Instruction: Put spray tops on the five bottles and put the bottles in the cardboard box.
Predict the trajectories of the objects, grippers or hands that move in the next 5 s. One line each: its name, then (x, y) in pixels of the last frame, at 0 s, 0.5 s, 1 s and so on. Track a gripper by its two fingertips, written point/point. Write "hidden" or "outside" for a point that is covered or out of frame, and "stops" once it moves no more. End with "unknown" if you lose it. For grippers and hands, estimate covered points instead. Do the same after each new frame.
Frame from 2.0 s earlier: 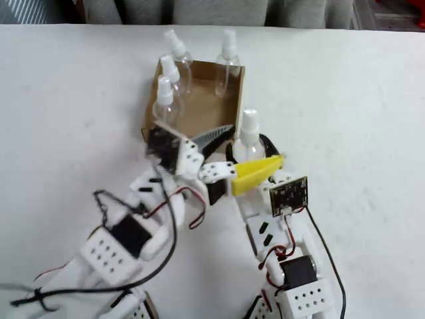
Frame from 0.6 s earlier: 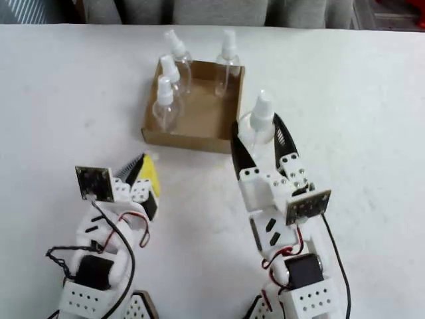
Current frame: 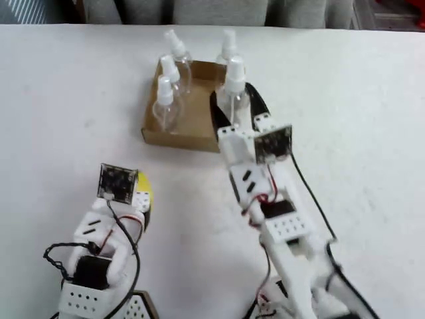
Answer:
clear spray bottle: (233, 98) (219, 87) (218, 84) (220, 84) (222, 84) (226, 77) (209, 86) (194, 107) (201, 134) (212, 143) (217, 124)
left gripper: (135, 170)/(140, 171) (135, 170)/(140, 171) (135, 170)/(140, 171) (135, 170)/(140, 171) (135, 170)/(139, 171) (135, 170)/(139, 171) (162, 167)/(166, 168) (190, 178)/(195, 181) (199, 186)/(205, 190) (195, 186)/(200, 190) (187, 188)/(191, 190)
right gripper: (213, 92)/(247, 82) (201, 81)/(230, 72) (200, 79)/(228, 70) (203, 78)/(230, 70) (205, 77)/(232, 70) (209, 68)/(239, 61) (189, 79)/(223, 74) (173, 106)/(207, 99) (178, 135)/(215, 128) (190, 140)/(230, 135) (200, 115)/(236, 113)

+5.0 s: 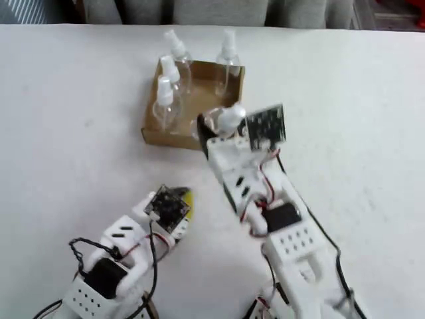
clear spray bottle: (217, 124) (220, 94) (221, 87) (221, 81) (224, 84) (225, 83) (225, 84) (226, 86) stops
left gripper: (187, 188)/(191, 190) (138, 184)/(142, 185) stops
right gripper: (200, 115)/(236, 113) (200, 92)/(232, 90) (202, 86)/(233, 83) (203, 82)/(233, 78) (207, 85)/(236, 82) (206, 83)/(236, 81) (206, 84)/(236, 81) (209, 87)/(238, 82) (211, 93)/(242, 84) (211, 97)/(250, 83) (210, 94)/(255, 80)

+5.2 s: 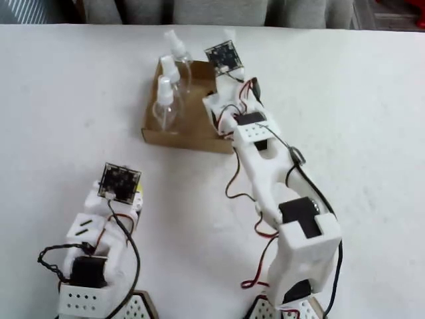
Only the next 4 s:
left gripper: (135, 183)/(139, 184) (135, 183)/(139, 184) (135, 183)/(139, 184) (135, 183)/(139, 184) (135, 188)/(139, 190) (135, 197)/(139, 199) stops
right gripper: (210, 92)/(255, 78) (207, 88)/(255, 69) (211, 91)/(255, 70) (240, 123)/(260, 115) (273, 158)/(283, 158) (279, 193)/(288, 193) (273, 215)/(281, 215) stops

